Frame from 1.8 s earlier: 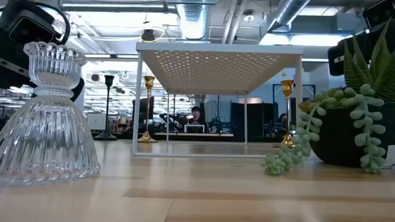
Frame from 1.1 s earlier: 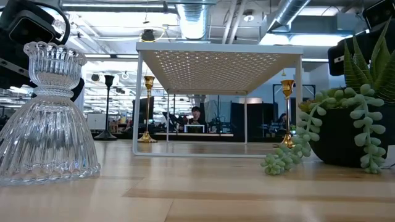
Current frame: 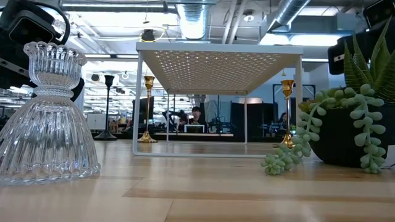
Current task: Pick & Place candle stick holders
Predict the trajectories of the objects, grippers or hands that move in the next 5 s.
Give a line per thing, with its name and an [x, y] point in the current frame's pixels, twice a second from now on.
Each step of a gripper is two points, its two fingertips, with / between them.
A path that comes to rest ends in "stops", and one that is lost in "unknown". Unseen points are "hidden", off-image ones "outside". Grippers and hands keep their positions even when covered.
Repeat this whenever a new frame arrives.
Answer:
robot's left gripper: [53, 100]/outside [53, 100]/outside [54, 99]/outside [69, 64]/[17, 40] [70, 63]/[18, 38] [70, 61]/[19, 37] [71, 59]/[20, 34] [74, 58]/[24, 34] stops

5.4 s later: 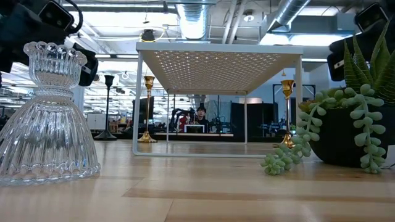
robot's left gripper: [99, 66]/[75, 52] [103, 68]/[100, 67] [103, 67]/[102, 66] [119, 77]/[119, 77] [130, 63]/[130, 63] [120, 78]/[120, 78] [97, 74]/[97, 74] [96, 85]/[96, 85] [98, 96]/[98, 96] [95, 100]/[95, 100] [97, 108]/[98, 108]
robot's right gripper: [329, 46]/[329, 46] [325, 48]/[324, 48] [325, 48]/[325, 48] [316, 53]/[316, 53] stops

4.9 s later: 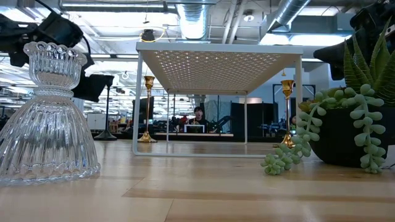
black candlestick holder: [107, 108] [107, 108] [107, 108] [106, 108] [104, 108] [103, 106] [108, 101] [115, 81] [124, 51] [140, 29] [168, 19]
robot's left gripper: [97, 106]/[98, 106] [91, 108]/[99, 110] [95, 94]/[108, 96] [98, 106]/[110, 107] [101, 107]/[106, 108] [109, 108]/[109, 108] [116, 103]/[116, 103] [118, 90]/[118, 90] [124, 52]/[125, 52] [144, 11]/[144, 11] [169, 9]/[170, 9]

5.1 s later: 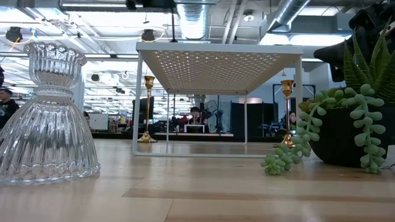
black candlestick holder: [173, 17] [179, 28] [185, 38] [187, 42] stops
robot's left gripper: [175, 13]/[175, 13] [179, 30]/[180, 30] [187, 49]/[188, 48] [189, 50]/[190, 49] [190, 50]/[190, 49] [190, 49]/[191, 48] [189, 49]/[192, 47] [188, 48]/[192, 44] [184, 43]/[189, 38] [173, 33]/[177, 27] [166, 12]/[167, 5]

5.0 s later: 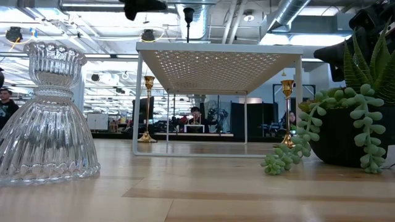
robot's left gripper: [166, 12]/[167, 5] [157, 8]/[156, 4] [138, 40]/[138, 40] [129, 75]/[129, 75] [123, 93]/[123, 93] [122, 94]/[123, 94] [123, 94]/[123, 94] [128, 102]/[128, 102] [137, 110]/[137, 110] [139, 110]/[139, 110] [137, 107]/[139, 108]

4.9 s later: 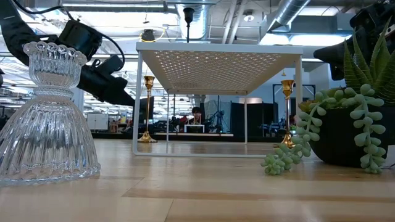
gold candlestick holder: [147, 110] [147, 110] [147, 110] [147, 110] [147, 108] [145, 102] [143, 95] [140, 83] [137, 70] [143, 36] [166, 19]
robot's left gripper: [137, 108]/[138, 109] [137, 102]/[142, 103] [148, 107]/[154, 108] [148, 106]/[151, 106] [150, 105]/[150, 105] [154, 92]/[155, 92] [146, 90]/[146, 90] [146, 74]/[146, 74] [140, 66]/[140, 66] [146, 31]/[147, 30] [171, 10]/[171, 9]

